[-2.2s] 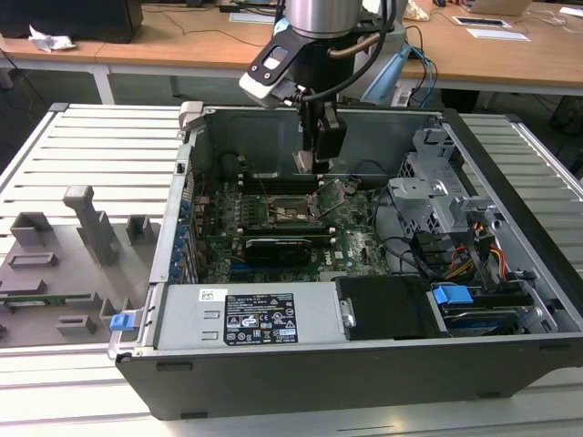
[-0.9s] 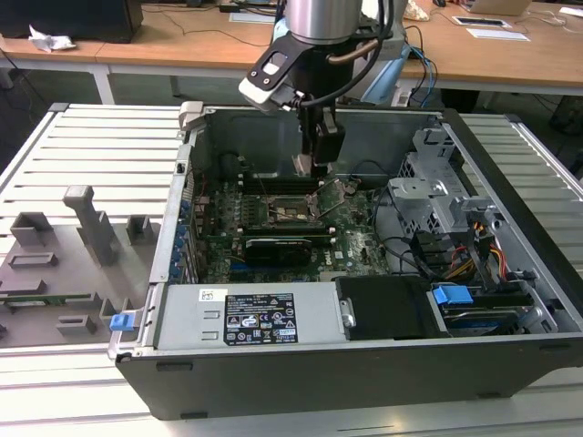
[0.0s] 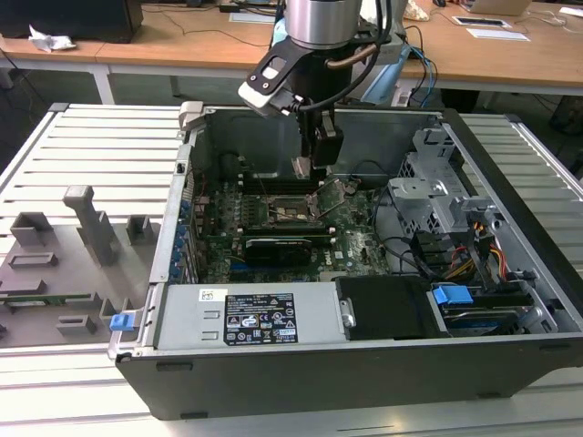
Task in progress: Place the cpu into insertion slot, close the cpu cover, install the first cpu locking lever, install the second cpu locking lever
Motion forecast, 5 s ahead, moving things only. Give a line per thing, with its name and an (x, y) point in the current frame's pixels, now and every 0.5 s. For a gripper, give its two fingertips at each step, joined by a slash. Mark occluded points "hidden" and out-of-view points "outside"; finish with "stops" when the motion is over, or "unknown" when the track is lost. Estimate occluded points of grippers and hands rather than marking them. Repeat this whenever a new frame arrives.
silver square cpu: (309, 167) (308, 168) (307, 171) (306, 174) (305, 177) (304, 180) (302, 184) stops
gripper: (316, 179)/(309, 159) (315, 180)/(308, 161) (314, 182)/(307, 163) (312, 186)/(305, 166) (311, 190)/(305, 171) (310, 193)/(305, 174) (309, 196)/(304, 177) (308, 199)/(303, 180) stops

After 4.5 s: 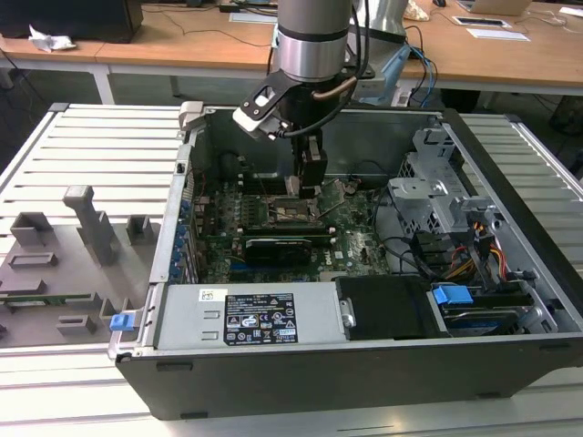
silver square cpu: (301, 186) (300, 187) (298, 189) (297, 190) (296, 192) (295, 196) (293, 200) (291, 204) stops
gripper: (306, 197)/(302, 179) (305, 199)/(300, 181) (303, 201)/(299, 183) (301, 203)/(297, 185) (301, 204)/(297, 186) (296, 208)/(293, 191) (294, 213)/(292, 196) (294, 214)/(292, 197) stops

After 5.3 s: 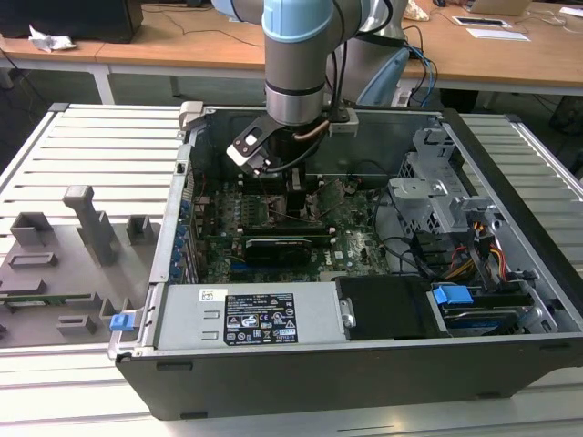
gripper: (293, 218)/(291, 201) (293, 218)/(291, 201) (293, 219)/(291, 202) (293, 219)/(291, 202) (293, 219)/(291, 202) (293, 220)/(291, 200) (293, 218)/(291, 199) (293, 213)/(292, 204) (293, 207)/(293, 207) stops

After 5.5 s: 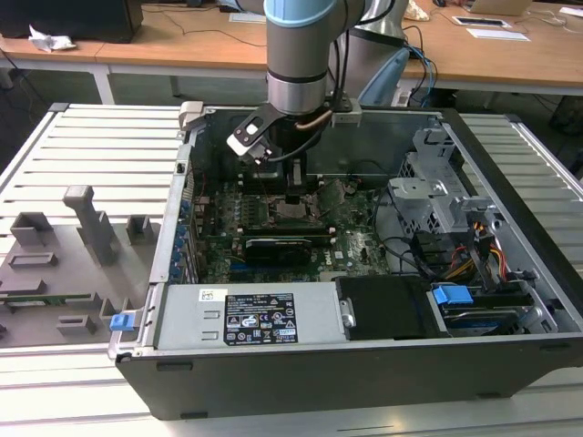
gripper: (293, 203)/(293, 203) (293, 201)/(293, 201) (294, 198)/(294, 197) (294, 193)/(294, 192) (295, 185)/(295, 184) (295, 185)/(295, 185) (296, 188)/(296, 188) (304, 189)/(304, 188) (310, 188)/(310, 188) (315, 188)/(315, 188) (319, 188)/(319, 188)

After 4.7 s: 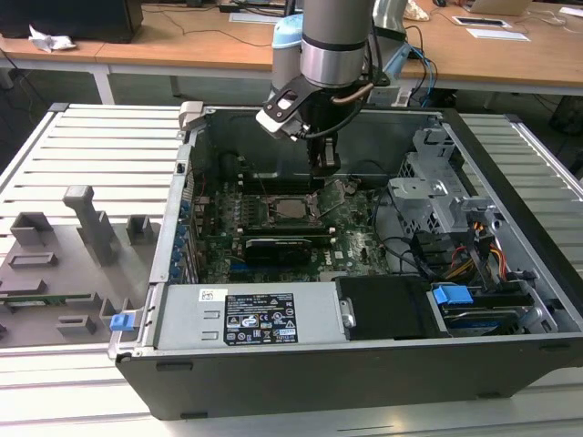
gripper: (317, 188)/(317, 188) (321, 188)/(321, 188) (325, 188)/(325, 188) (329, 188)/(329, 188) (332, 188)/(331, 188) (334, 188)/(334, 188) (336, 188)/(336, 187) (339, 187)/(339, 187) (344, 187)/(343, 187) (346, 187)/(346, 187) (349, 187)/(349, 187)

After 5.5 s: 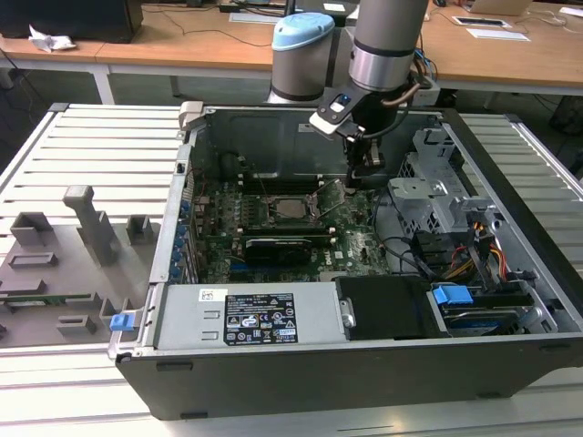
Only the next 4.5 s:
gripper: (352, 187)/(352, 187) (354, 189)/(353, 189) (352, 192)/(352, 191) (349, 192)/(349, 192) (347, 192)/(347, 192) (345, 192)/(345, 192) (343, 192)/(343, 192) (341, 192)/(341, 192) stops

